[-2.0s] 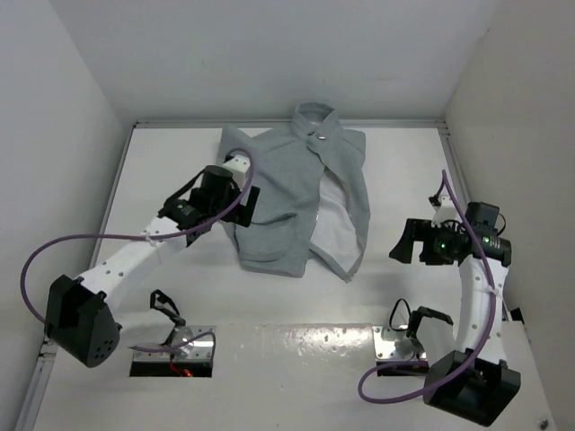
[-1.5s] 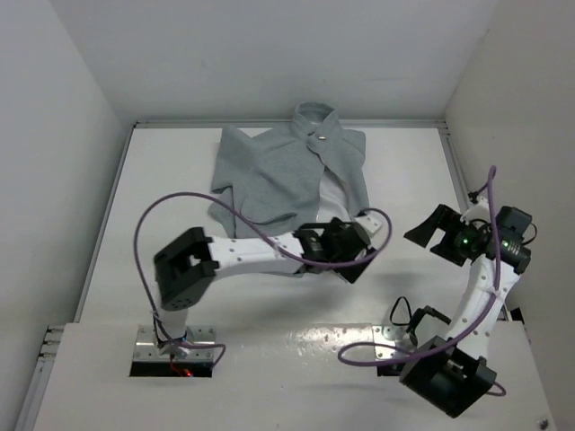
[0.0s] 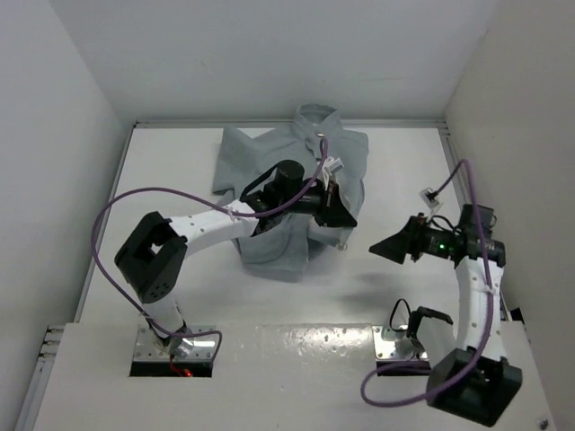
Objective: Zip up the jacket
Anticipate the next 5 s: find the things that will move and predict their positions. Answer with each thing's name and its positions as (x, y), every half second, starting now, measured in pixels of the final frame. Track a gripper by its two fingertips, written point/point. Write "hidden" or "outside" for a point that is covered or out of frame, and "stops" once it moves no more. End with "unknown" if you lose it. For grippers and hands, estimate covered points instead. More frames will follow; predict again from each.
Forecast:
grey zip jacket: (292, 190) (294, 193) (295, 197) (296, 199) stops
robot's left gripper: (357, 223)/(357, 223) (345, 226)/(345, 226) (347, 221)/(347, 221) (355, 214)/(355, 214) (354, 215)/(354, 215) (353, 213)/(353, 213) (352, 212)/(352, 212) (356, 220)/(356, 220) (358, 219)/(358, 219) (358, 223)/(358, 223) (357, 226)/(357, 226)
robot's right gripper: (370, 248)/(378, 242) (342, 238)/(347, 236) (337, 231)/(340, 230) (336, 233)/(337, 232) (336, 235)/(337, 234) (336, 236)/(337, 235) (337, 238)/(337, 238) (336, 236)/(336, 235) (335, 245)/(335, 245) stops

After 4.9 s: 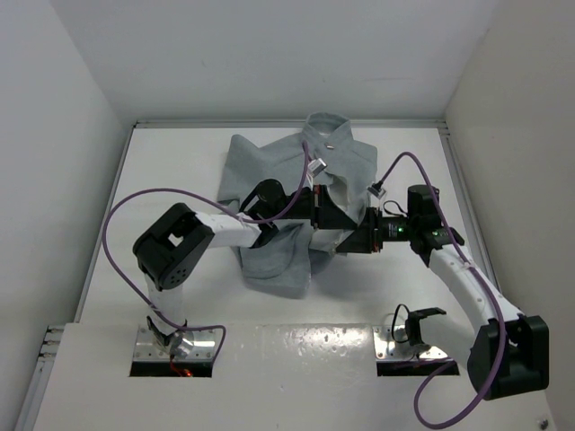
grey zip jacket: (296, 201) (296, 201) (297, 203) (298, 203) (299, 200) (300, 194) (302, 189) stops
robot's left gripper: (357, 225)/(357, 225) (357, 226)/(357, 227) (296, 187)/(320, 200) (270, 267)/(291, 277) (282, 287)/(299, 293) (263, 247)/(287, 256) (276, 258)/(301, 271) (270, 260)/(294, 270) (269, 257)/(294, 265) (279, 255)/(296, 261) (288, 258)/(289, 258)
robot's right gripper: (336, 248)/(337, 248) (337, 247)/(337, 247) (345, 257)/(345, 257) (355, 268)/(355, 268) (353, 254)/(354, 254) (350, 249)/(350, 249) (350, 247)/(350, 247) (350, 247)/(350, 247) (349, 248)/(349, 248) (349, 250)/(350, 250) (345, 251)/(346, 251)

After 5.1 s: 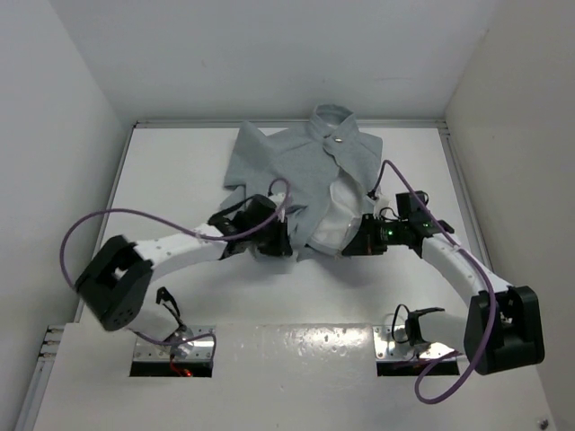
grey zip jacket: (305, 186) (307, 196) (308, 203) (309, 205) (309, 206) stops
robot's left gripper: (290, 251)/(291, 251) (303, 214)/(304, 214) (303, 209)/(303, 210) (304, 206)/(305, 207) (303, 209)/(304, 209) (312, 202)/(312, 203) stops
robot's right gripper: (343, 252)/(343, 252) (322, 248)/(322, 247) (317, 236)/(317, 236) (317, 231)/(317, 230) (323, 226)/(323, 226) (321, 223)/(321, 223) (321, 221)/(321, 220) (322, 221)/(322, 220) (323, 218)/(323, 218) (323, 216)/(323, 216) (323, 213)/(324, 213)

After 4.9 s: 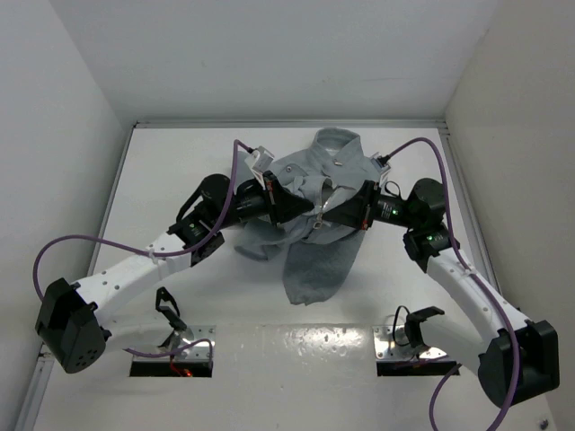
grey zip jacket: (311, 209) (312, 209) (312, 214) (313, 215) (312, 216) (312, 216) (312, 218) (312, 220) (311, 224) (310, 232) (310, 233)
robot's left gripper: (313, 204)/(314, 204) (313, 208)/(314, 209) (320, 217)/(321, 218) (320, 216)/(320, 217) (316, 222)/(317, 222) (315, 229)/(316, 230) (318, 238)/(318, 239) (315, 244)/(316, 245) (303, 291)/(304, 298) (291, 271)/(293, 301) (276, 239)/(287, 273)
robot's right gripper: (323, 213)/(323, 213) (325, 215)/(325, 215) (323, 221)/(324, 221) (325, 217)/(325, 217) (324, 222)/(325, 222) (325, 229)/(325, 229) (325, 232)/(325, 232) (326, 238)/(327, 237) (334, 260)/(342, 250) (339, 254)/(342, 250) (348, 302)/(347, 287)

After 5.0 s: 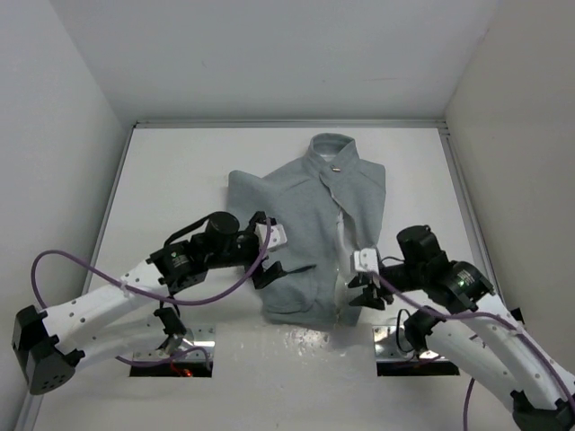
grey zip jacket: (310, 233) (310, 233) (310, 229) (309, 208) (313, 187) stops
robot's left gripper: (276, 239)/(287, 273) (285, 236)/(285, 237) (306, 253)/(306, 253) (293, 223)/(293, 223) (276, 200)/(299, 214) (235, 195)/(263, 202) (232, 211)/(258, 212) (236, 213)/(260, 212) stops
robot's right gripper: (348, 302)/(347, 287) (350, 269)/(350, 269) (362, 231)/(364, 230) (358, 237)/(366, 232) (343, 241)/(349, 232) (325, 304)/(317, 290) (300, 291)/(294, 282) (297, 281)/(291, 275) (297, 273)/(293, 269) (295, 268)/(293, 266) (292, 264)/(292, 264)

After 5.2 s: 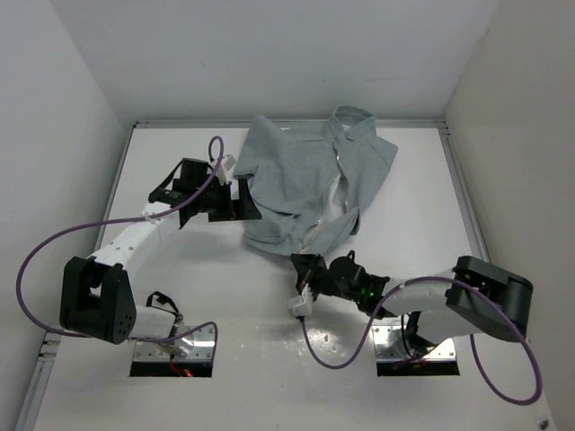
grey zip jacket: (312, 186) (312, 186) (312, 186) (312, 186) (312, 186) (312, 186) (312, 186) (307, 188) (304, 195) (301, 204) (297, 213)
robot's left gripper: (237, 217)/(260, 216) (237, 224)/(258, 228) (248, 234)/(260, 261) (268, 242)/(273, 269) (285, 243)/(291, 266) (294, 233)/(303, 256) (298, 234)/(303, 247) (290, 235)/(290, 235) (264, 248)/(264, 248) (253, 246)/(253, 246) (250, 253)/(250, 254)
robot's right gripper: (290, 257)/(290, 257) (303, 250)/(303, 249) (309, 247)/(309, 247) (299, 241)/(299, 241) (301, 234)/(301, 234) (305, 231)/(305, 231) (305, 232)/(306, 232) (310, 218)/(311, 218) (331, 181)/(332, 181) (387, 151)/(388, 151) (342, 163)/(346, 163)

